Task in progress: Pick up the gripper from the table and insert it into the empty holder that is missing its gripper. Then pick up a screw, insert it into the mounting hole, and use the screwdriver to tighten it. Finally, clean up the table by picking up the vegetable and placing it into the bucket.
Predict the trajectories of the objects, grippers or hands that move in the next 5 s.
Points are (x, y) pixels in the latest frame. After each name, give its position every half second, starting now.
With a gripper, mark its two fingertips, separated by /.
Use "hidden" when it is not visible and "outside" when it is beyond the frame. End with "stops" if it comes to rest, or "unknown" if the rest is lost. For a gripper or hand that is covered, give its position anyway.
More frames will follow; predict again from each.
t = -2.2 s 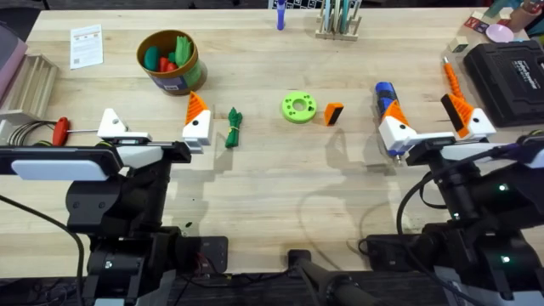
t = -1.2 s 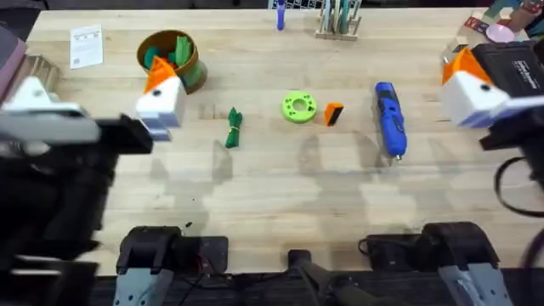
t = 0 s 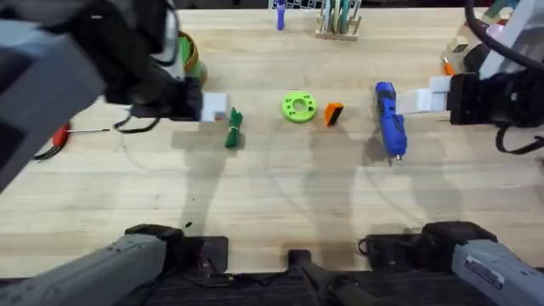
robot's left gripper: (176, 116)/(219, 115) (212, 126)/(248, 125) (215, 129)/(248, 129) (232, 129)/(232, 129) (229, 125)/(229, 125) (211, 82)/(211, 82) (184, 79)/(229, 80) (180, 89)/(229, 90) (170, 83)/(221, 84) (148, 47)/(200, 39) (157, 62)/(207, 63)

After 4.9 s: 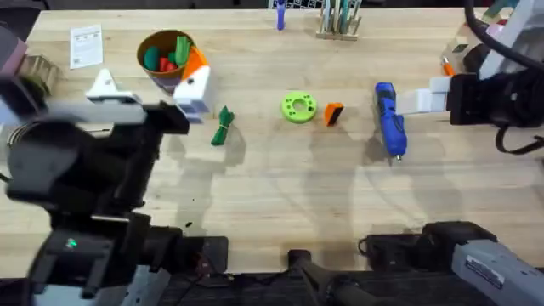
robot's left gripper: (148, 57)/(198, 54) (201, 82)/(245, 105) (240, 120)/(271, 154) (247, 125)/(275, 165) stops
robot's right gripper: (403, 103)/(450, 101) (403, 103)/(450, 101) (403, 103)/(450, 101) (403, 103)/(450, 101) (403, 103)/(450, 101) (403, 103)/(450, 101) (403, 102)/(450, 100) (377, 99)/(421, 98) (321, 85)/(364, 81) (313, 98)/(353, 94) (320, 105)/(360, 104)

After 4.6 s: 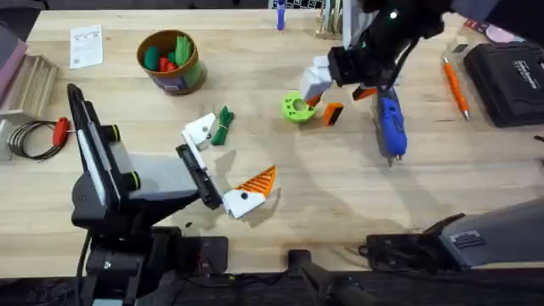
orange and black gripper finger: (333, 114) (333, 114) (333, 114) (333, 114) (345, 85) (353, 65) (325, 52) (289, 39) (278, 92) (260, 122) (241, 130)
robot's right gripper: (314, 100)/(354, 96) (319, 107)/(359, 106) (324, 109)/(348, 108) (336, 108)/(336, 108) (351, 78)/(351, 78) (363, 63)/(363, 63) (322, 33)/(322, 33) (302, 42)/(302, 42) (290, 92)/(290, 92) (275, 117)/(275, 117) (258, 124)/(258, 124)

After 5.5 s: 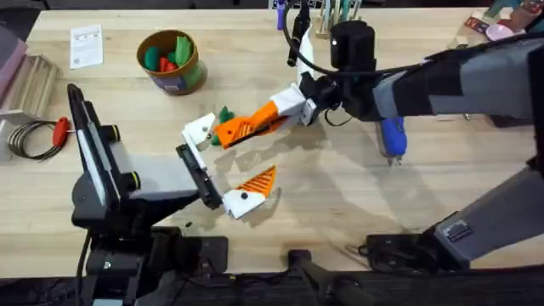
orange and black gripper finger: (235, 132) (231, 134) (227, 134) (224, 131) (219, 130) stops
robot's right gripper: (253, 126)/(253, 126) (245, 127)/(245, 127) (244, 128)/(244, 128) (237, 122)/(237, 122) (234, 122)/(234, 122) (228, 122)/(228, 122) (224, 119)/(224, 119) (223, 119)/(223, 119) (222, 118)/(222, 118) (222, 118)/(222, 118) (216, 105)/(224, 125)

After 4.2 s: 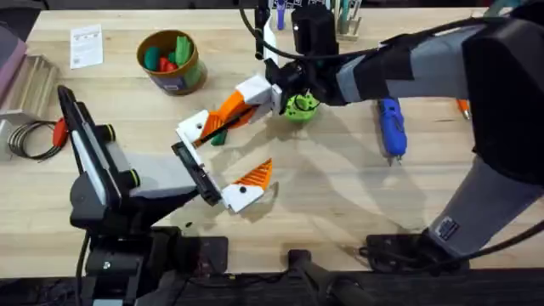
robot's right gripper: (222, 118)/(222, 118) (218, 109)/(224, 124) (218, 103)/(225, 124) (253, 61)/(266, 87) (296, 76)/(330, 70) (309, 95)/(336, 82) (299, 102)/(318, 93) (301, 109)/(316, 103) (304, 110)/(312, 107) (307, 109)/(307, 109) (309, 109)/(309, 109)

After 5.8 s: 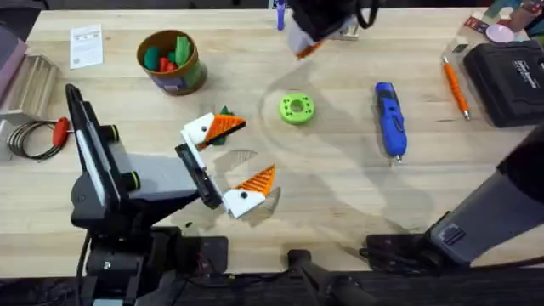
robot's right gripper: (300, 50)/(300, 50) (228, 62)/(228, 62) (217, 98)/(217, 98) (202, 109)/(202, 109) (205, 117)/(205, 117) (205, 118)/(205, 118) (204, 122)/(204, 122) stops

